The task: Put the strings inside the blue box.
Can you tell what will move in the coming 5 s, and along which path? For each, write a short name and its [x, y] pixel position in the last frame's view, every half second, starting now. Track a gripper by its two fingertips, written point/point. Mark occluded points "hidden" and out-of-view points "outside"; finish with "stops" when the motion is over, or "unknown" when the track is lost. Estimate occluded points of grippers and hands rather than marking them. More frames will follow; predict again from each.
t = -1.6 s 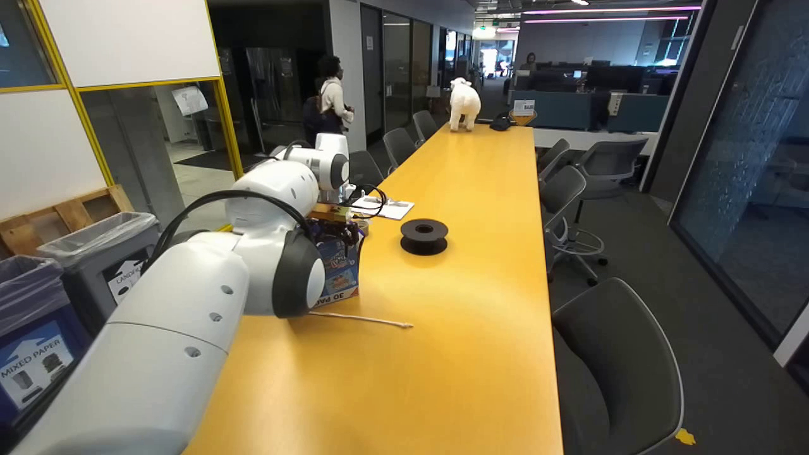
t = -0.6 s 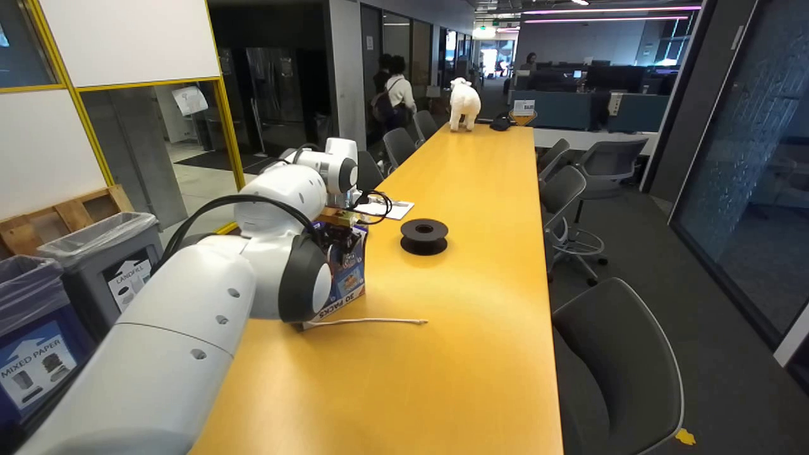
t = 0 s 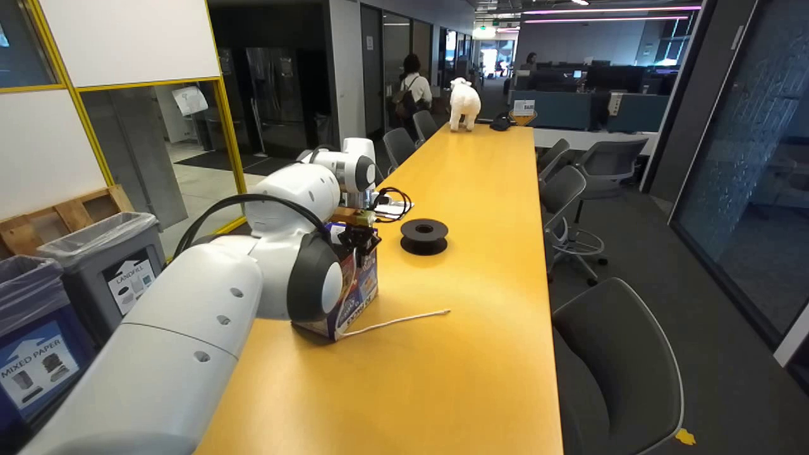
blue cardboard snack box: [334, 283] [344, 286] [354, 288] [363, 291] [357, 303] [329, 329] [305, 356] [306, 374] [343, 355] [343, 350] [344, 348]
white string: [364, 322] [369, 322] [375, 322] [376, 323] [370, 334] [358, 362] [341, 389] [330, 408] [356, 392] stops
gripper: [362, 267]/[360, 267] [379, 271]/[377, 270] [384, 281]/[382, 280] [390, 291]/[389, 290] [384, 308]/[383, 307] [354, 331]/[354, 329] [303, 370]/[303, 368] [324, 379]/[324, 377] [360, 365]/[359, 363] [359, 357]/[358, 355] [365, 362]/[357, 342]

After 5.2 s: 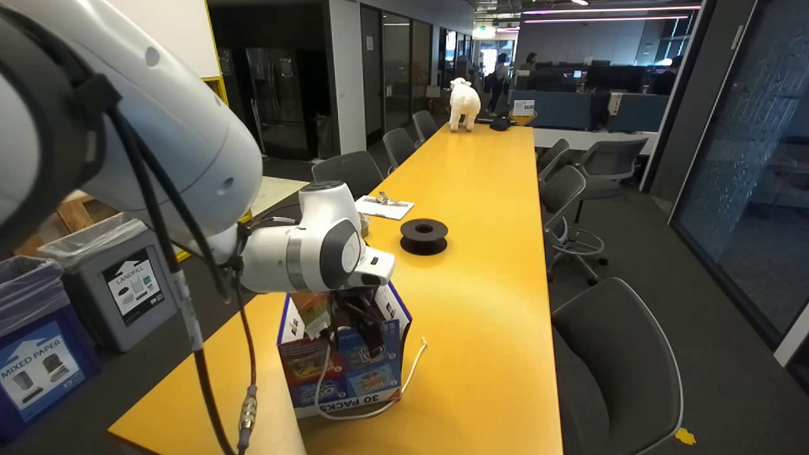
white string: [356, 387] [356, 387] [356, 387] [356, 387] [356, 387] [356, 387] [356, 386] [357, 383] [358, 382] [368, 380] [400, 368]
gripper: [375, 354]/[359, 331] [375, 337]/[346, 315] [348, 364]/[310, 343] [342, 387]/[299, 369] [343, 410]/[301, 395] [337, 402]/[296, 390] [342, 394]/[303, 386] [345, 396]/[310, 390] [335, 396]/[323, 393] [335, 389]/[332, 389] [391, 361]/[389, 360]

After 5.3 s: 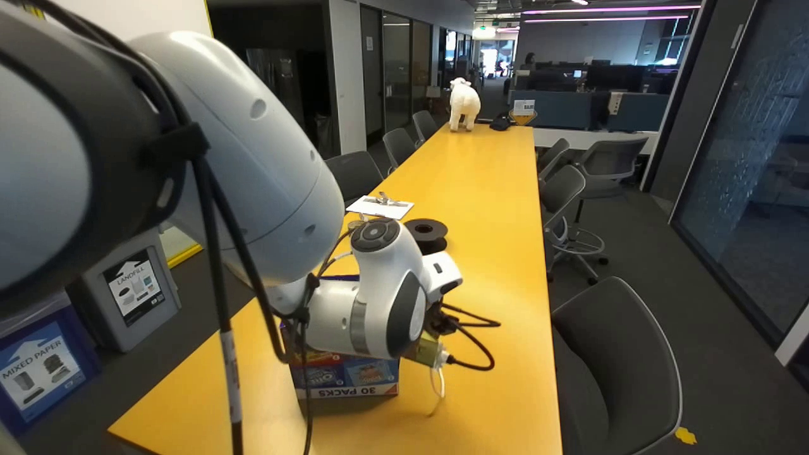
white string: [422, 358] [428, 285] [390, 245] [349, 218] [351, 203] [348, 204] [354, 221] [343, 247] [348, 277] [357, 306] hidden
gripper: [436, 333]/[434, 332] [465, 236]/[463, 236] [382, 172]/[380, 173] [339, 122]/[338, 123] [348, 92]/[347, 93] [354, 99]/[353, 100] [358, 125]/[358, 126] [352, 163]/[351, 163] [346, 193]/[345, 193] [347, 204]/[340, 204] [360, 217]/[337, 217]

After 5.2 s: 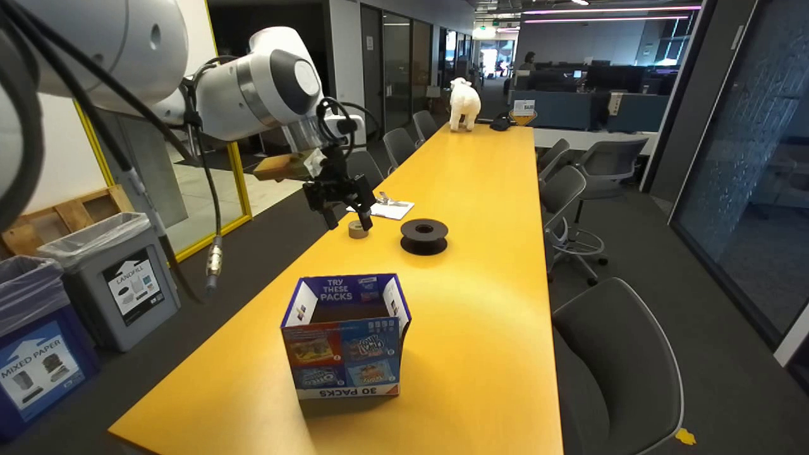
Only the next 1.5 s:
gripper: [369, 227]/[338, 227] [368, 223]/[323, 223] [332, 262]/[280, 259] [311, 291]/[256, 285]

